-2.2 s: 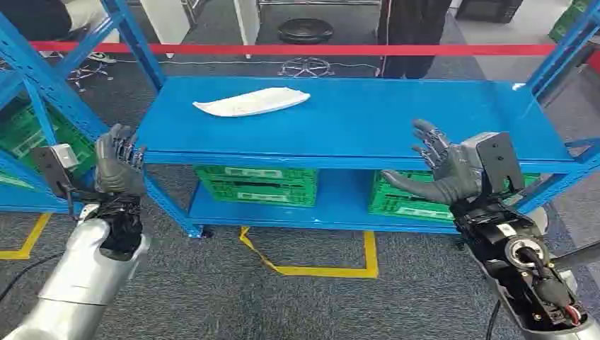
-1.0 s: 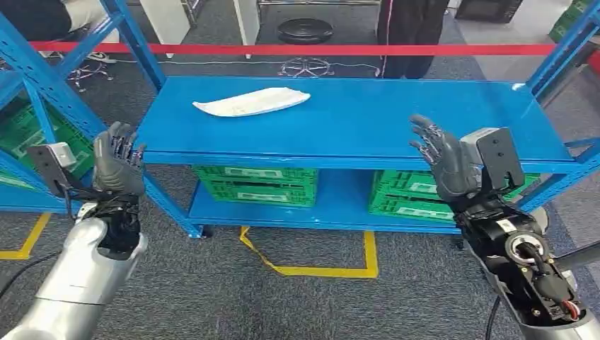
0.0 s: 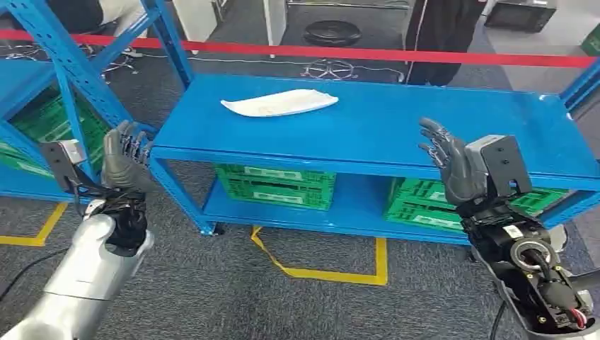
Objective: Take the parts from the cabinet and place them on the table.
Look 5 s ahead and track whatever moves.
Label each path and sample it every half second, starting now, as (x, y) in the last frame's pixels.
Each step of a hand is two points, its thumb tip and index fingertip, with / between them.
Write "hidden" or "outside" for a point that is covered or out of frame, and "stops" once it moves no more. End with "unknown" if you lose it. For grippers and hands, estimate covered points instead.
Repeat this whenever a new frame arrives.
white curved plastic shell: (280, 102) (256, 103) (305, 103) (288, 104) (289, 107) (292, 115) (299, 138) (304, 159) (302, 160) (305, 161) (307, 162)
left robot hand: (111, 134)/(126, 121) (88, 142)/(102, 129) (103, 136)/(118, 123) (97, 137)/(111, 124) (103, 133)/(117, 120) (101, 133)/(115, 120) (97, 132)/(112, 119) (100, 130)/(115, 117) (91, 134)/(106, 121) (94, 134)/(111, 121) (97, 133)/(114, 120)
right robot hand: (456, 141)/(421, 120) (425, 137)/(399, 117) (443, 140)/(411, 119) (440, 139)/(409, 117) (446, 139)/(414, 119) (441, 139)/(410, 119) (439, 138)/(409, 117) (445, 137)/(413, 115) (427, 140)/(407, 118) (415, 144)/(422, 123) (409, 149)/(436, 125)

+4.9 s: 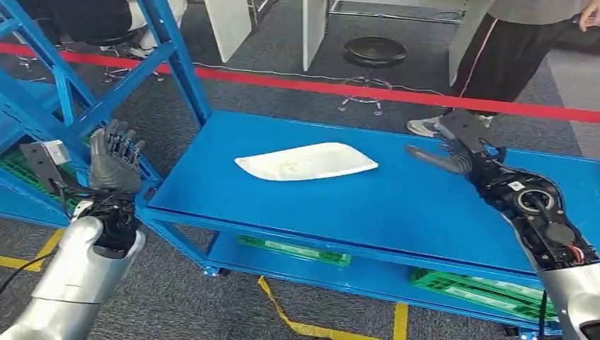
left robot hand: (97, 133)/(114, 120) (95, 133)/(112, 120) (91, 132)/(109, 118) (91, 127)/(109, 113) (97, 122)/(114, 108) (102, 117)/(119, 103) (107, 119)/(124, 106) (112, 120)/(128, 108) stops
right robot hand: (406, 147)/(435, 127) (418, 152)/(430, 115) (411, 156)/(408, 110) (384, 166)/(381, 118) (361, 173)/(353, 126) (337, 181)/(325, 134) (330, 187)/(323, 144) (322, 193)/(322, 154) (328, 194)/(329, 158) (333, 196)/(337, 163) (339, 206)/(341, 171)

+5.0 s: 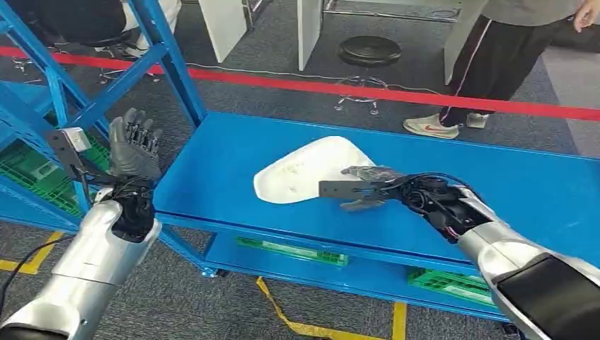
right robot hand: (339, 206)/(341, 171) (344, 208)/(341, 172) (355, 209)/(342, 169) (363, 184)/(349, 140) (370, 155)/(361, 108) (374, 160)/(370, 114) (356, 167)/(353, 122) (354, 161)/(355, 119) (357, 152)/(362, 112) (362, 147)/(374, 108) (362, 161)/(378, 133)

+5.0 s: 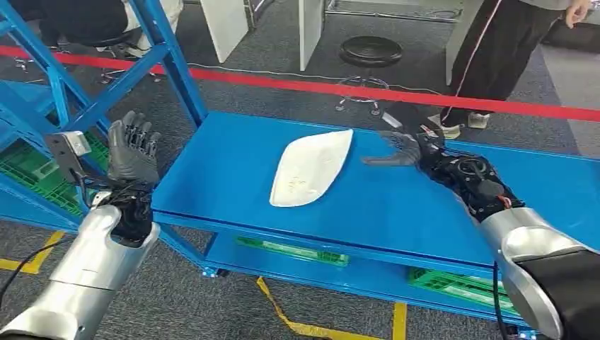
white curved plastic shell: (309, 167) (309, 167) (309, 167) (309, 167) (309, 167) (313, 168) (324, 167) (339, 165) (343, 149) (346, 119) (352, 92)
left robot hand: (115, 124)/(130, 112) (115, 122)/(130, 109) (114, 119)/(130, 106) (115, 116)/(131, 104) (116, 115)/(132, 102) (116, 115)/(132, 103) (116, 115)/(132, 104) (116, 115)/(132, 104) (116, 120)/(132, 109) (111, 126)/(126, 115) (103, 127)/(118, 116)
right robot hand: (362, 161)/(378, 133) (360, 168)/(368, 135) (358, 175)/(358, 137) (347, 187)/(332, 149) (343, 196)/(316, 160) (340, 196)/(320, 170) (337, 192)/(325, 175) (337, 187)/(326, 173) (346, 164)/(338, 151) (359, 129)/(363, 116) (373, 106)/(383, 93)

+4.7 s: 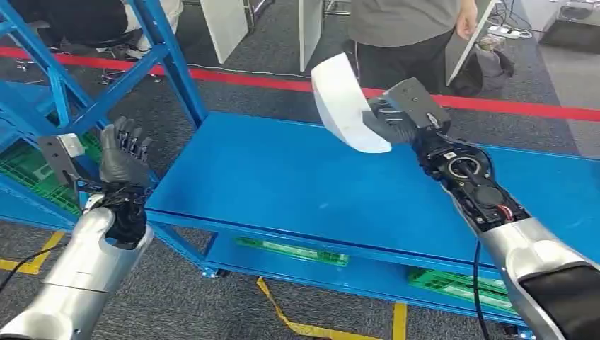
white curved plastic shell: (349, 105) (355, 82) (361, 68) (363, 67) (365, 70) (368, 72) (372, 78) (353, 79) stops
left robot hand: (108, 129)/(122, 117) (100, 127)/(115, 115) (97, 126)/(112, 115) (112, 126)/(112, 116) (129, 129)/(112, 116) (140, 133)/(111, 115) (146, 131)/(116, 114) (127, 134)/(99, 117) (130, 130)/(99, 112) (121, 132)/(90, 115) (124, 130)/(92, 110)
right robot hand: (365, 116)/(375, 103) (378, 99)/(388, 86) (388, 90)/(398, 76) (393, 92)/(403, 77) (396, 97)/(407, 82) (399, 100)/(411, 85) (404, 106)/(415, 91) (386, 105)/(397, 91) (389, 108)/(400, 93) (381, 107)/(391, 92) (382, 109)/(394, 94)

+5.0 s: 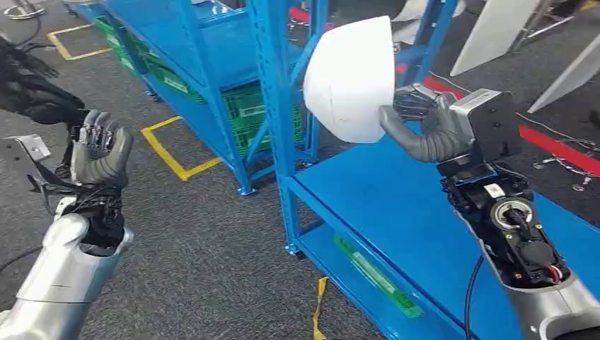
white curved plastic shell: (352, 80) (350, 92) (339, 98) (327, 102) (316, 101) (336, 100) (326, 100) (344, 106) (345, 111) (348, 113) (340, 114)
left robot hand: (124, 130)/(92, 110) (129, 130)/(97, 111) (133, 131)/(100, 113) (131, 131)/(99, 115) (119, 131)/(87, 114) (138, 127)/(106, 110) (126, 128)/(93, 110) (143, 124)/(110, 105) (146, 123)/(111, 104) (151, 125)/(118, 104) (145, 126)/(112, 106)
right robot hand: (382, 109)/(394, 94) (382, 128)/(393, 112) (378, 137)/(390, 117) (371, 144)/(383, 121) (362, 143)/(372, 120) (379, 142)/(392, 120) (369, 141)/(382, 118) (386, 145)/(399, 123) (386, 146)/(398, 127) (386, 146)/(397, 127) (379, 145)/(390, 126)

